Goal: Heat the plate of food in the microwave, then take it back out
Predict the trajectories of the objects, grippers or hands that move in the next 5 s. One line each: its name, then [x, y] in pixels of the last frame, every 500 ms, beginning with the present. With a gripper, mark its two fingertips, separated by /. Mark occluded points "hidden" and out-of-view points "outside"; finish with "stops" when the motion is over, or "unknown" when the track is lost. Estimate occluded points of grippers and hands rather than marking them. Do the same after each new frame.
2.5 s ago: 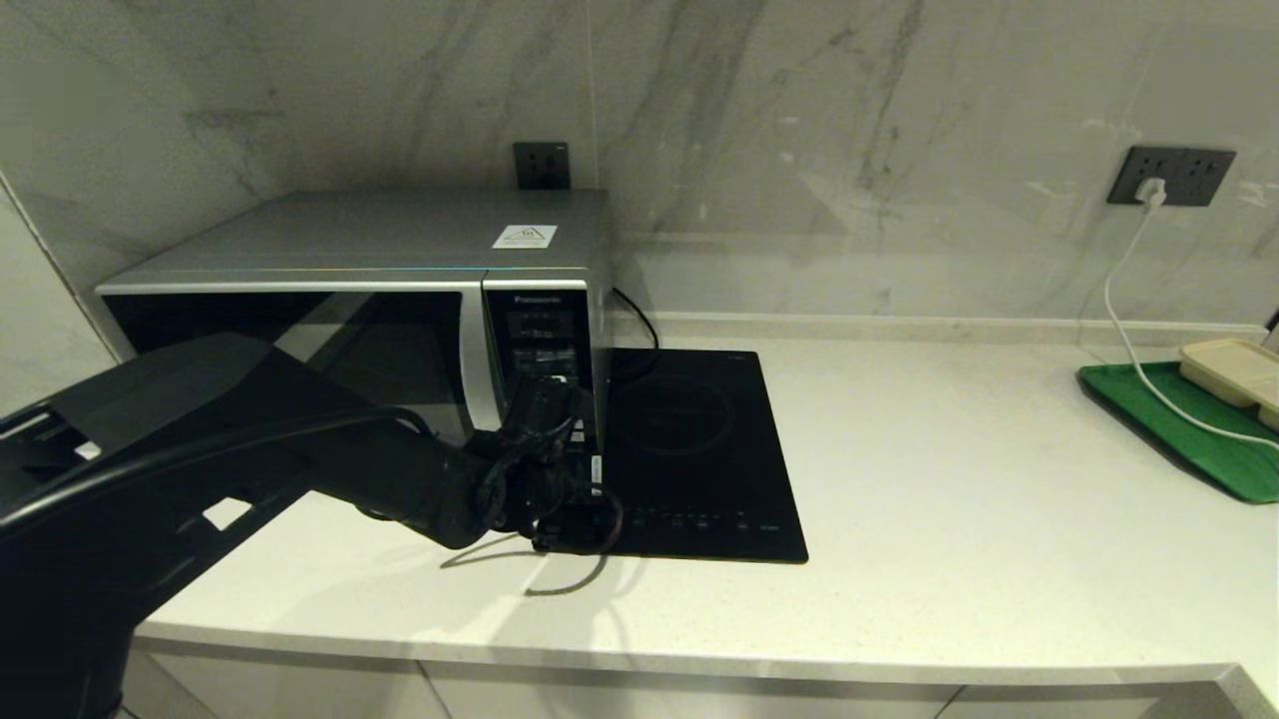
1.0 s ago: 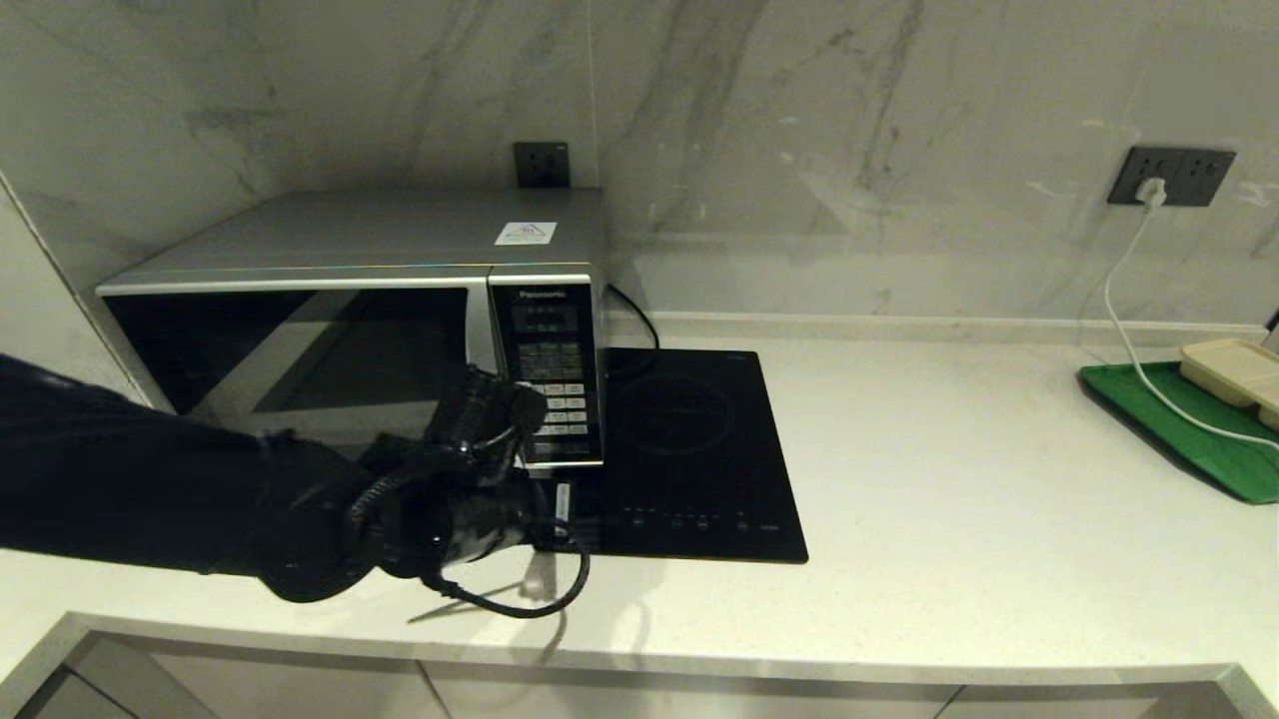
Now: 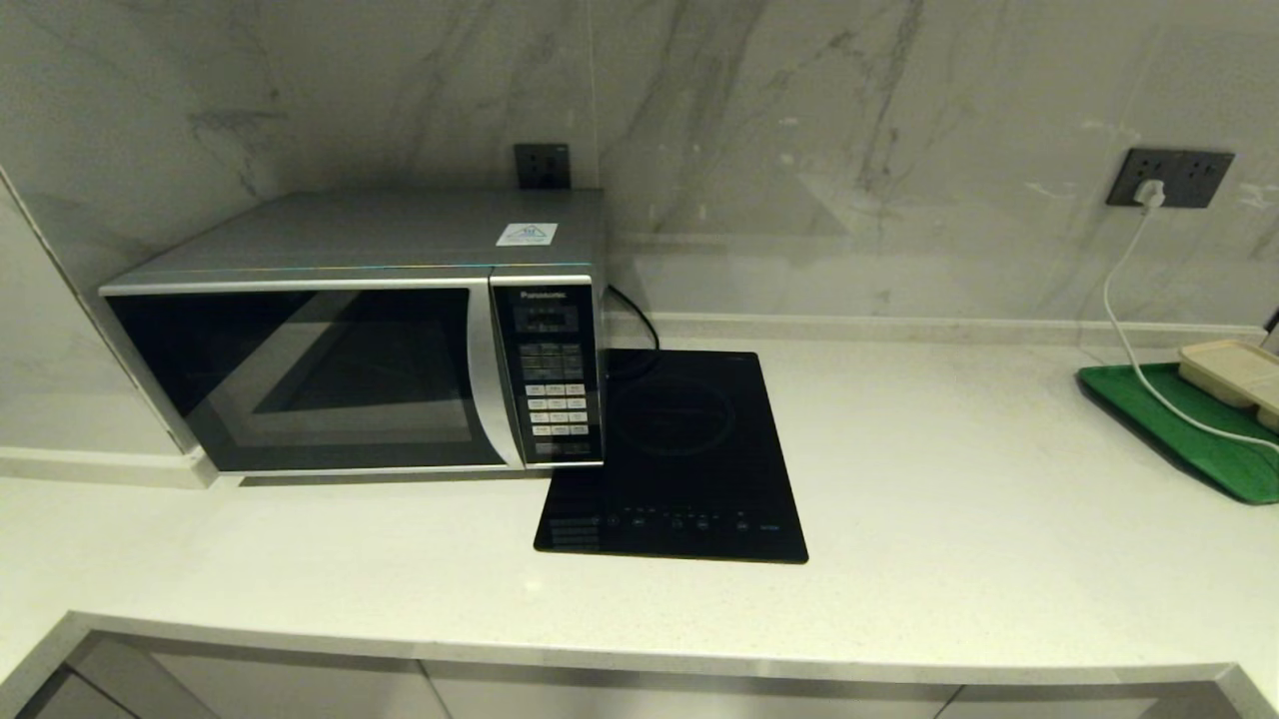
robot's left gripper: outside outside outside outside outside outside [293, 344]/[293, 343] [373, 404]/[361, 401] [427, 416]/[428, 439] [459, 396]/[467, 420] [483, 395]/[496, 422]

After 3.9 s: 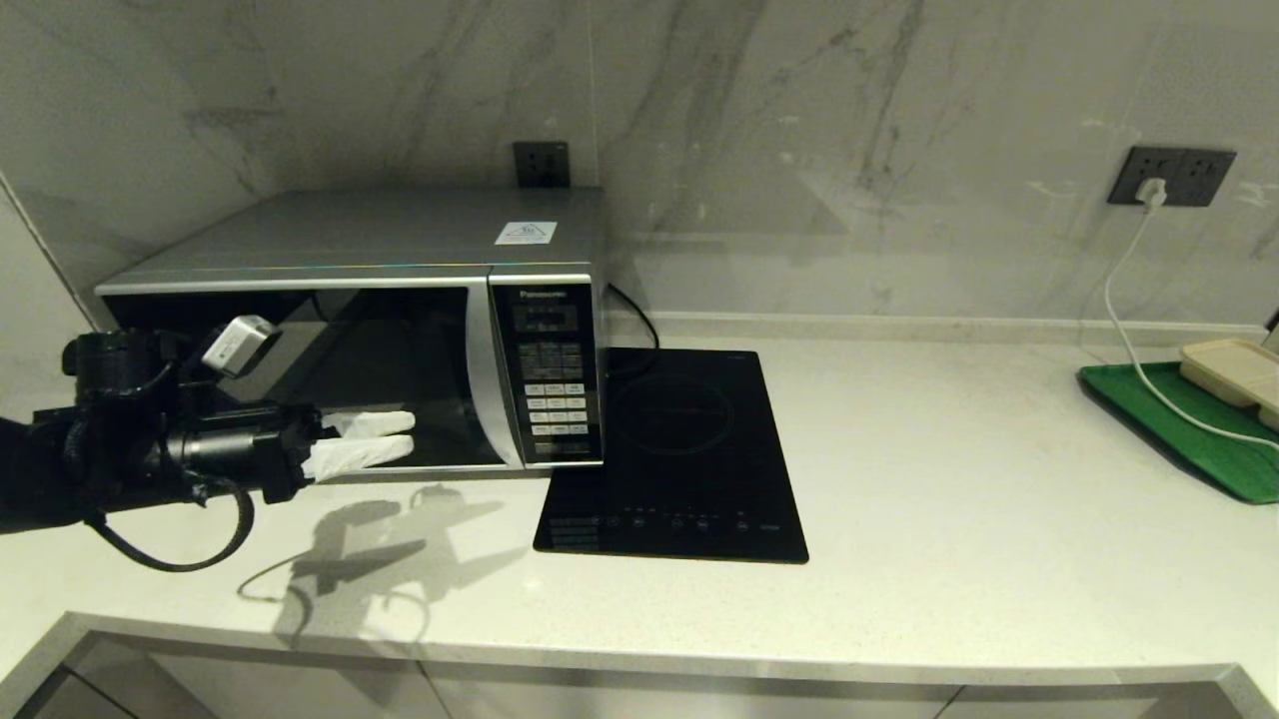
robot's left gripper: [417, 422]/[416, 442] [449, 399]/[455, 422] [479, 395]/[488, 421] [489, 396]/[503, 424] [500, 399]/[513, 427] [499, 411]/[509, 438] [468, 428]/[477, 452] [463, 427]/[478, 451] [459, 416]/[476, 440] [492, 414]/[508, 441] [467, 438]/[472, 454]

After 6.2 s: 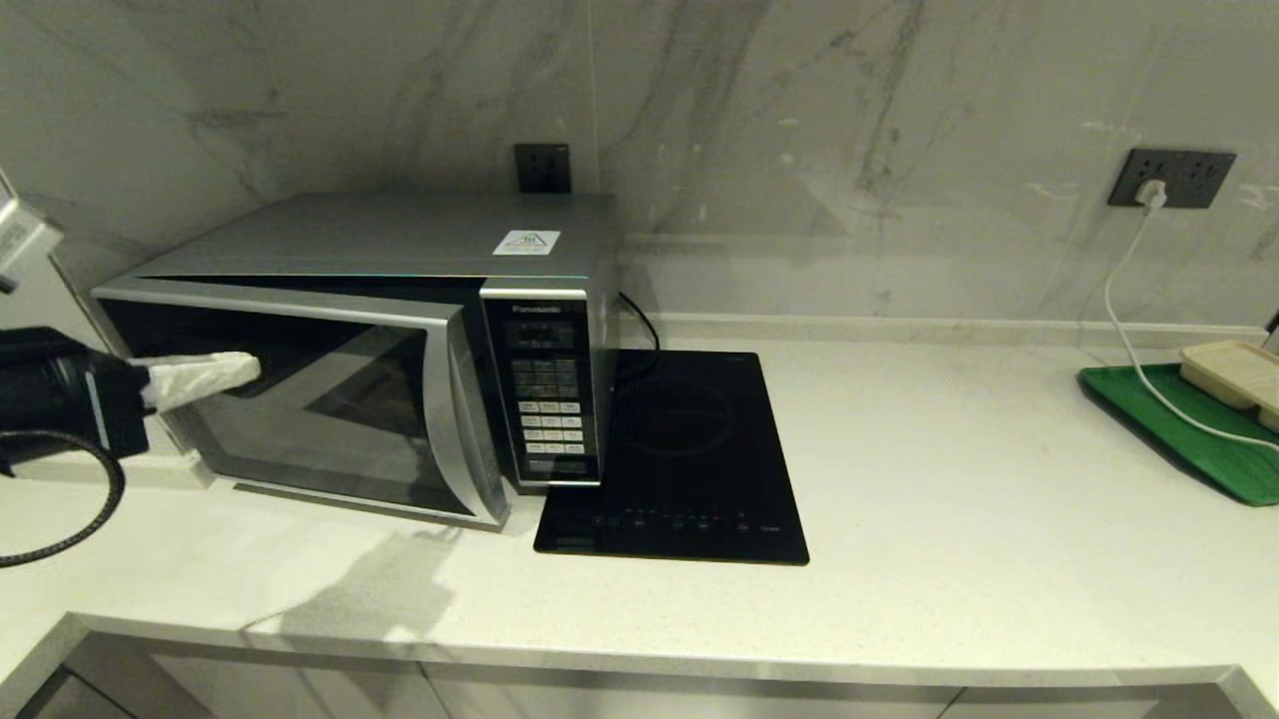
microwave door with dark window: [314, 399] [314, 399] [314, 399] [314, 399] [314, 399] [299, 414] [231, 473] [113, 500] [62, 497] [47, 494] [48, 495]
robot's left gripper: [266, 366]/[269, 367] [285, 259]/[288, 259] [374, 240]/[377, 241] [398, 259]/[400, 259] [403, 285]/[406, 285] [370, 303]/[372, 303] [246, 345]/[250, 345] [35, 354]/[40, 354] [132, 421]/[136, 421] [275, 388]/[277, 385] [278, 438]/[279, 435]

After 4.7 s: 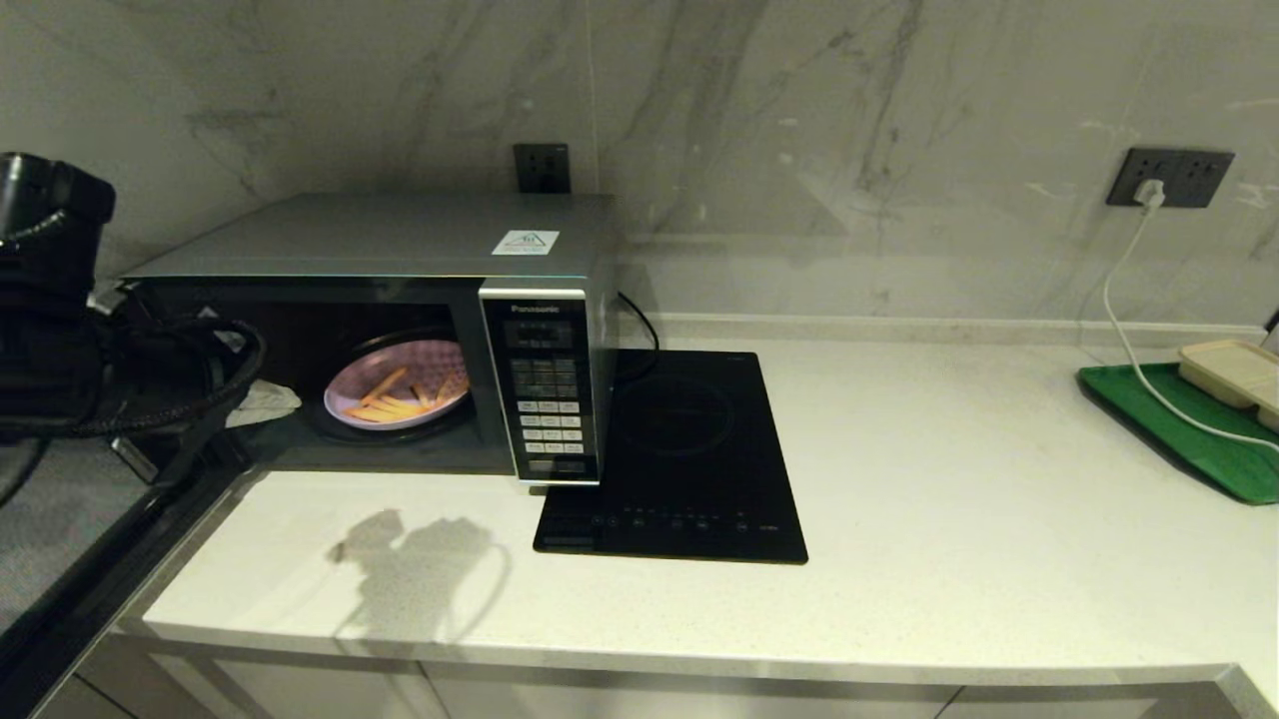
robot's left gripper: [292, 401]/[294, 399] [276, 449]/[283, 436] [281, 486]/[312, 419] [312, 492]/[339, 407] [315, 490]/[342, 401] [348, 474]/[372, 389] [357, 490]/[383, 407] [367, 491]/[394, 411] [373, 491]/[398, 420] [383, 450]/[385, 447] [379, 443]/[380, 439]

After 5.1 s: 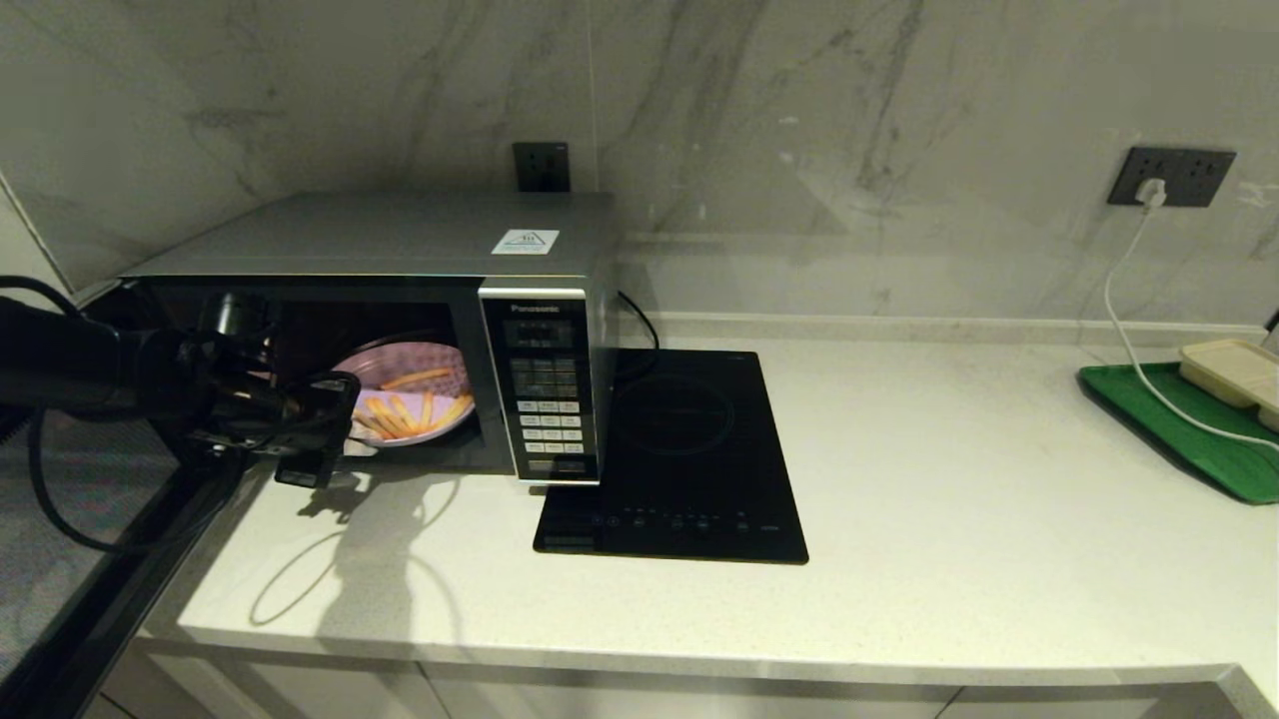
purple plate of french fries: [398, 393] [390, 408] [358, 433] [365, 445] [408, 533] [521, 598] [625, 580] [671, 566] [695, 564] [718, 562] [732, 551]
robot's left gripper: [379, 443]/[381, 439] [365, 457]/[367, 454] [324, 488]/[325, 484] [323, 509]/[325, 504] [323, 614]/[326, 609] [422, 651]/[426, 647] [535, 611]/[539, 608] [595, 587]/[599, 584] [621, 577]/[625, 575] [638, 581]/[643, 579] [660, 567]/[664, 565]

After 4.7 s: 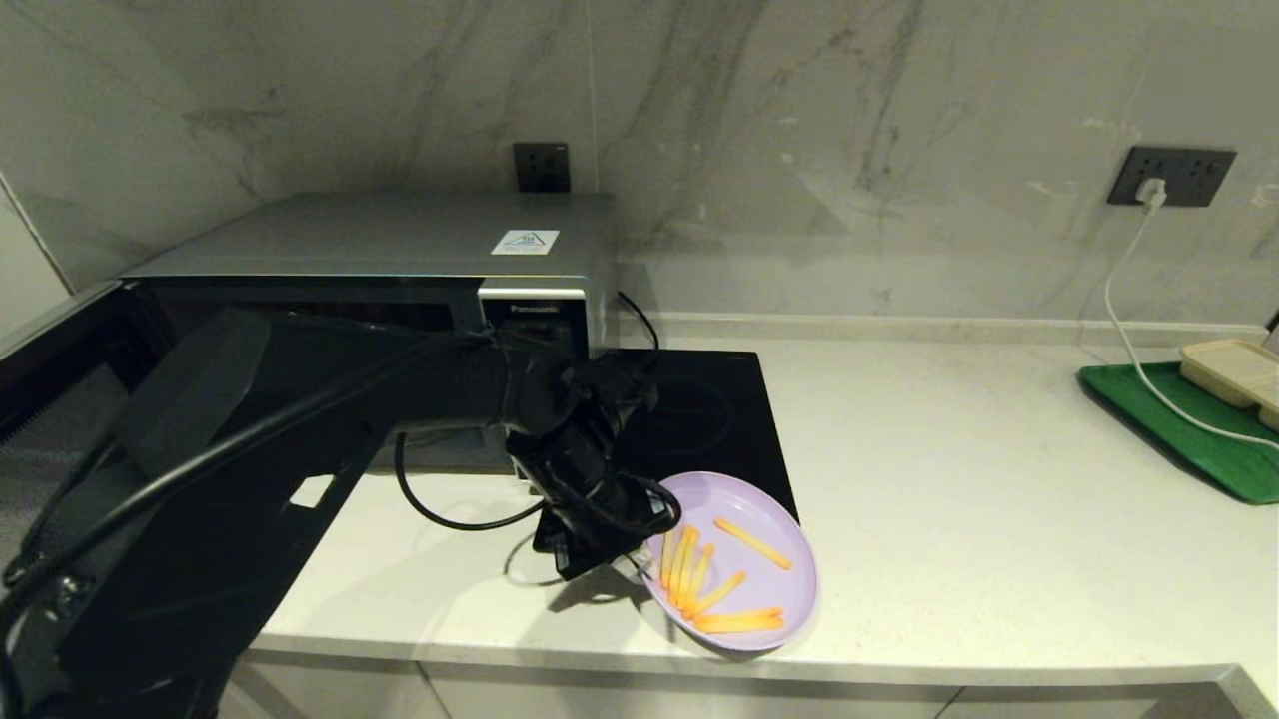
microwave door with dark window: [54, 495] [54, 495] [54, 495] [54, 495] [54, 495] [54, 495] [54, 495] [54, 495] [54, 495] [58, 497] [82, 503]
purple plate of french fries: [725, 561] [736, 550] [747, 559] stops
robot's left gripper: [647, 578]/[651, 576] [663, 569]/[667, 567] [662, 585]/[679, 577] [633, 591]/[696, 559] [597, 534]/[673, 486] [534, 554]/[539, 550] [193, 487]/[197, 484] outside outside outside outside

